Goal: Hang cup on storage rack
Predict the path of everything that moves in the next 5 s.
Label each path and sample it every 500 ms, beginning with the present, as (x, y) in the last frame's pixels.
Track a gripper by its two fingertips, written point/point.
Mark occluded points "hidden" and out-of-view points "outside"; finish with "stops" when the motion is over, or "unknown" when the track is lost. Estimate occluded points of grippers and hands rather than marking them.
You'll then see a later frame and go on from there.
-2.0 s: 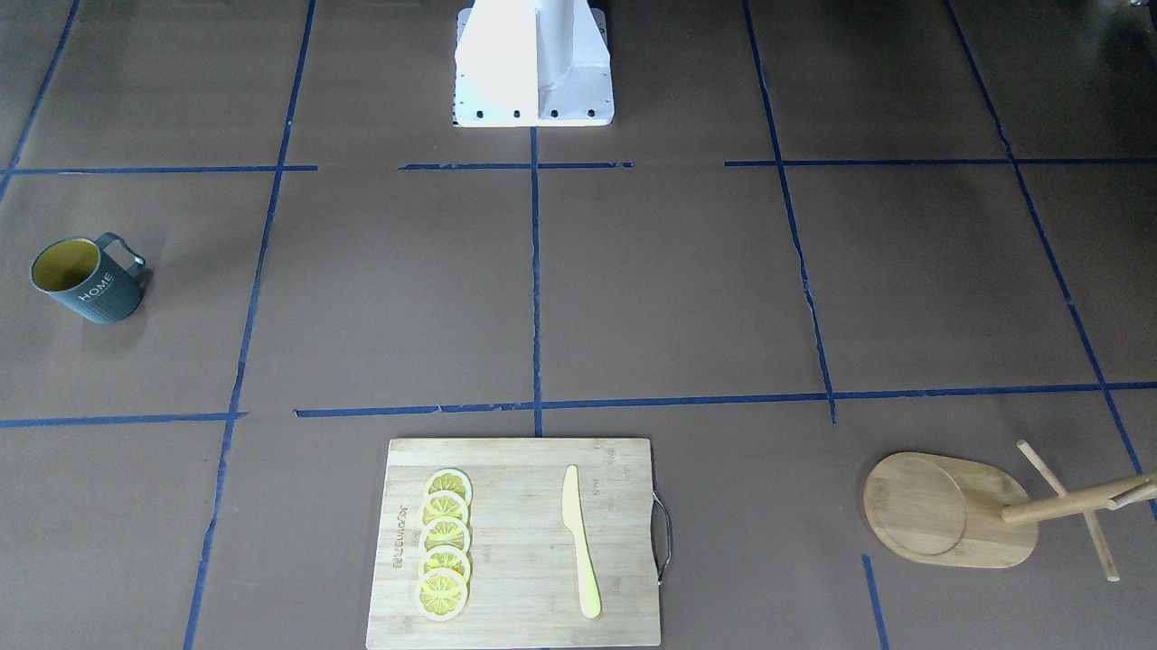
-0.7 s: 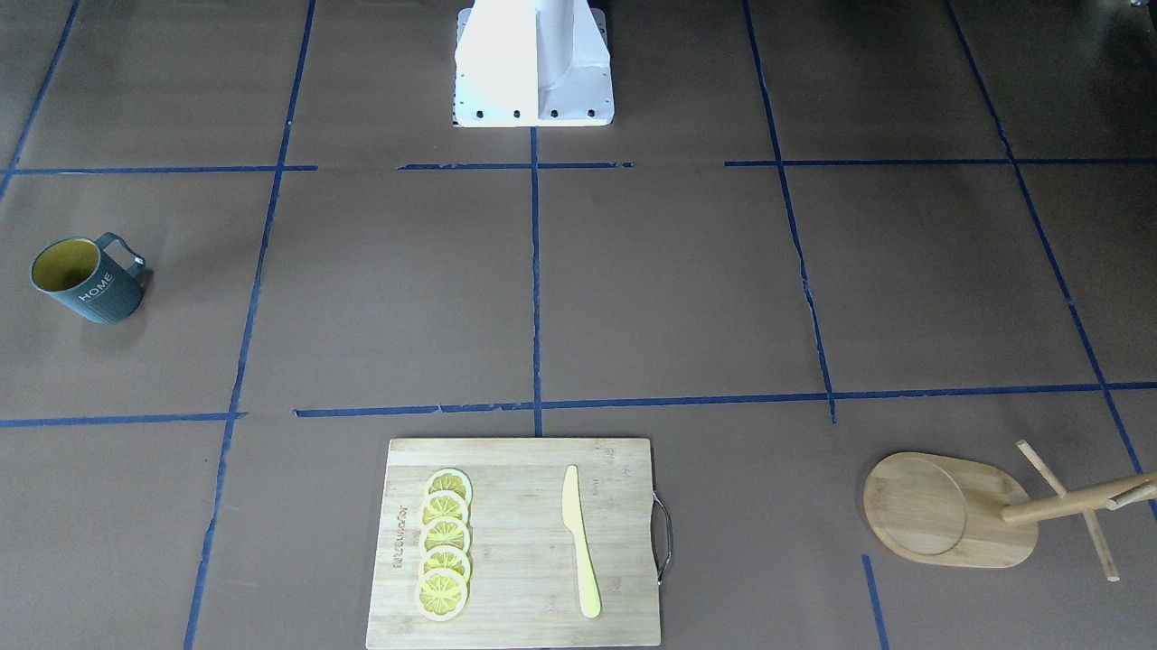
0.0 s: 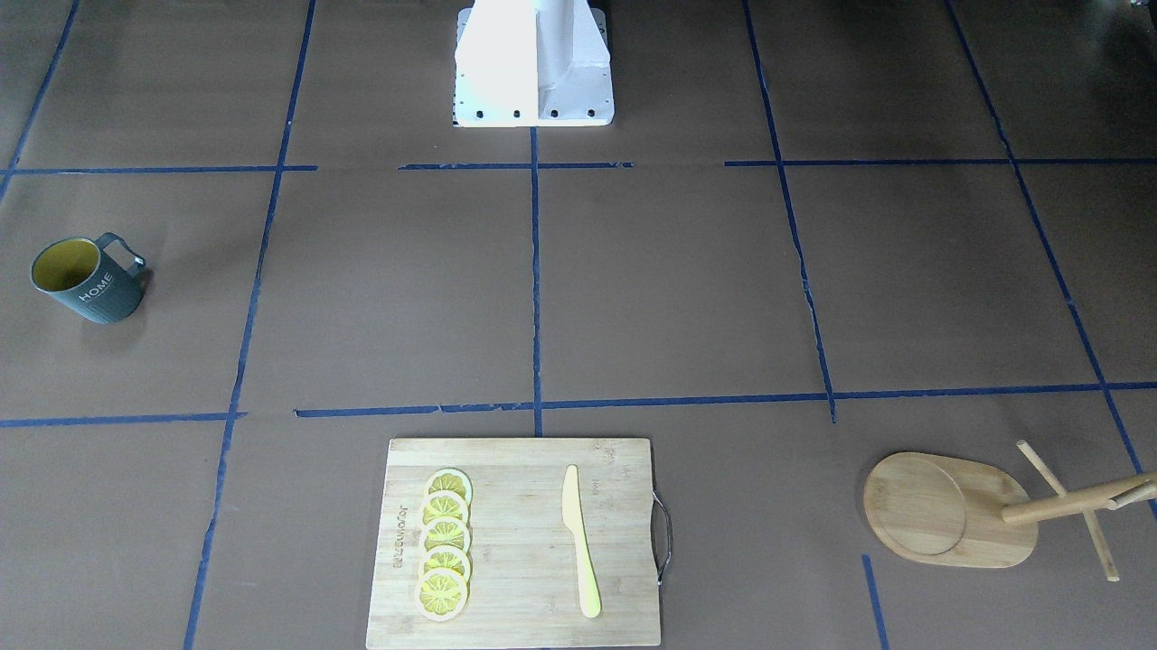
blue mug with yellow interior: (90, 278) (90, 278) (90, 278) (90, 278) (90, 278) (90, 278) (99, 274) (191, 260) (325, 248) (397, 261) (469, 274)
robot's right gripper: outside outside outside (32, 258)/outside (55, 265)/outside (56, 272)/(10, 276) (42, 273)/(39, 273) (112, 259)/(108, 260) (322, 247)/(319, 247) (465, 266)/(462, 267) (497, 278)/(494, 277)

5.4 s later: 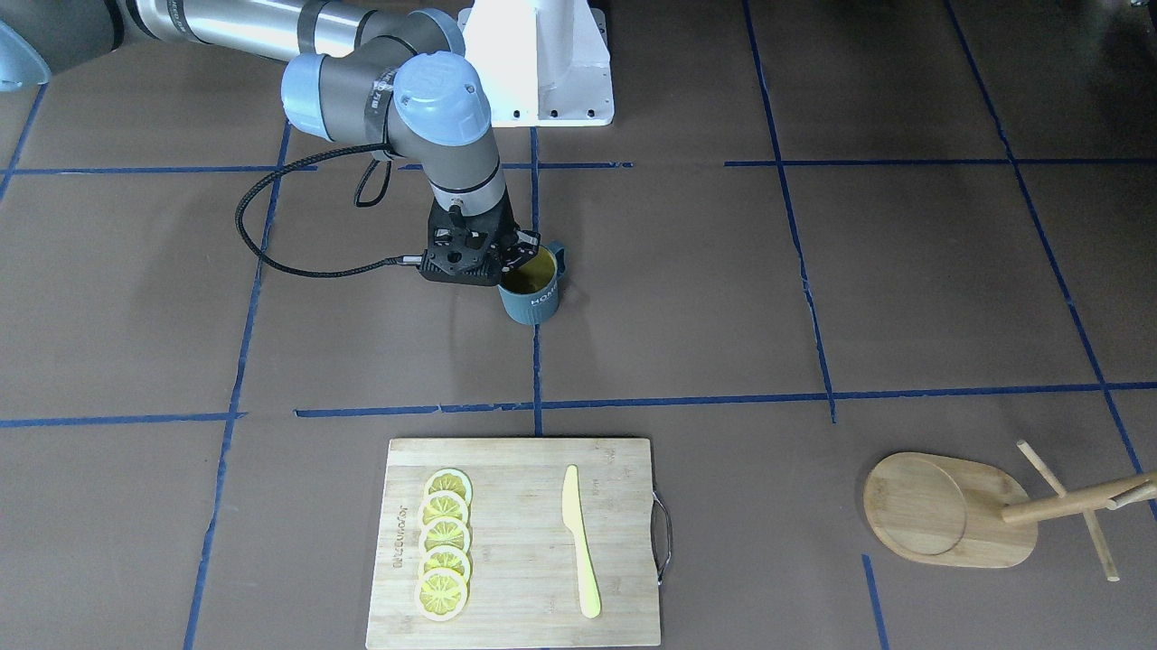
robot's left gripper: outside/(1152, 216) outside/(1152, 216) outside/(1152, 216) outside/(1141, 219) (1057, 246)/(999, 211) (895, 274)/(837, 232) (764, 317)/(716, 267) (658, 299)/(615, 249) (607, 273)/(568, 226) (585, 266)/(545, 224) (566, 266)/(528, 228)
robot's right gripper: (499, 275)/(496, 275) (517, 274)/(476, 271) (531, 269)/(467, 264) (467, 253)/(398, 252) (312, 257)/(239, 258) (125, 259)/(45, 263) (18, 272)/outside outside outside stops

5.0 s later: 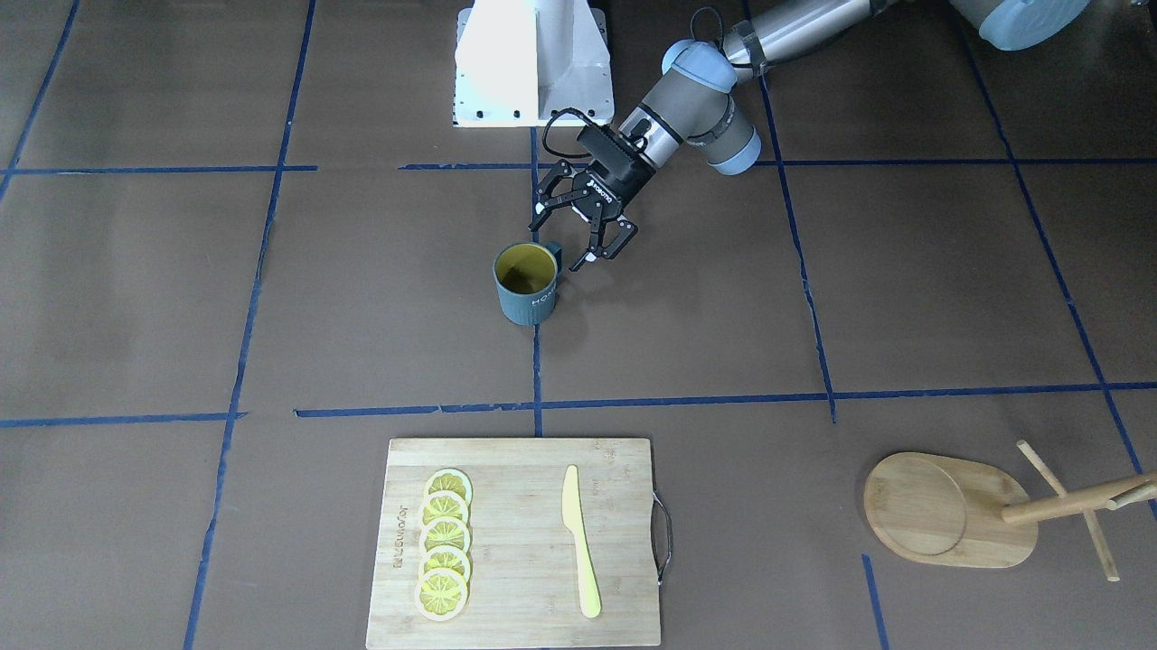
blue mug with yellow interior: (528, 283) (528, 283) (528, 283) (531, 283) (538, 285) (591, 306) (645, 327) (699, 348) (795, 386) (892, 424) (994, 466)
robot's left gripper: (566, 266)/(528, 229) (566, 271)/(532, 239) (565, 273)/(536, 246) (556, 269)/(537, 252) (551, 263)/(541, 255) (557, 268)/(546, 258) (600, 283)/(589, 273) (688, 311)/(681, 302) (790, 344)/(791, 339) (900, 394)/(910, 396) (965, 414)/(982, 417)

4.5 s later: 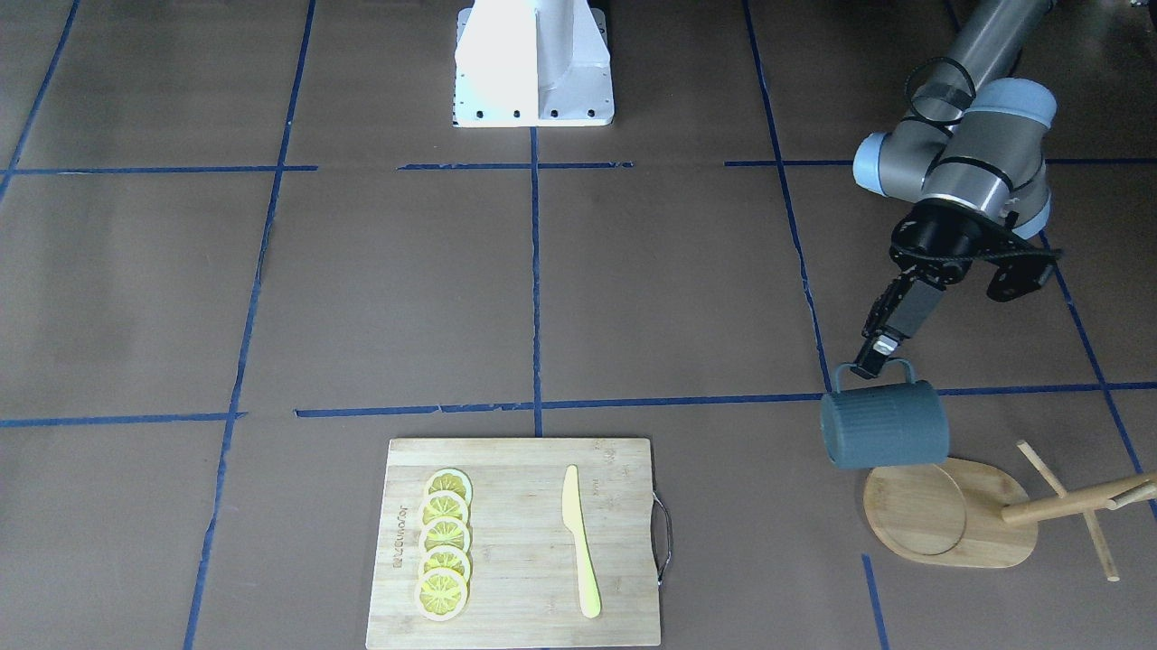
blue mug with yellow interior: (884, 421) (986, 463) (1027, 482) (1059, 498) (1088, 512) (1087, 507) stops
robot's left gripper: (893, 392)/(902, 393) (960, 412)/(977, 415) (1018, 440)/(1041, 442) (1046, 459)/(1070, 462) (1059, 458)/(1083, 461) (1060, 457)/(1082, 459) (1058, 454)/(1081, 457) (1060, 454)/(1082, 457) (1060, 452)/(1082, 455) (1060, 448)/(1083, 451) (1040, 436)/(1107, 446)

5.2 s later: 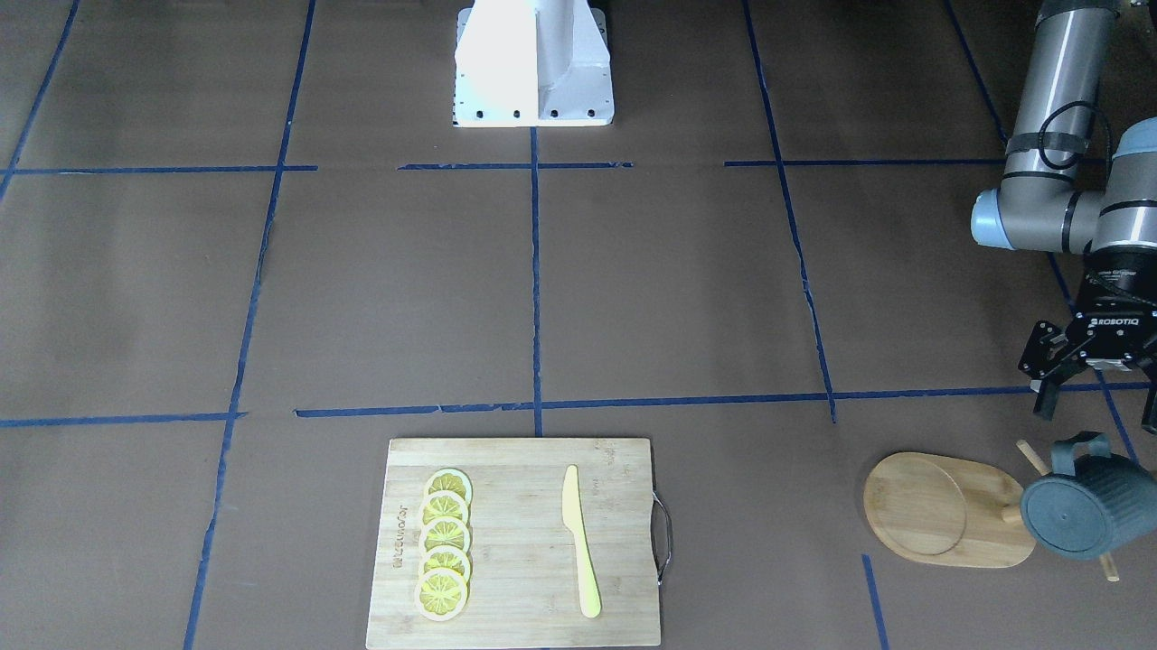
robot's left gripper: (1035, 423)/(1128, 435) (1033, 392)/(1082, 394) (1082, 372)/(1067, 359) outside/(1128, 372) outside outside outside/(1142, 217) outside/(1135, 189) outside/(1121, 183) outside/(1126, 187) outside/(1128, 193)

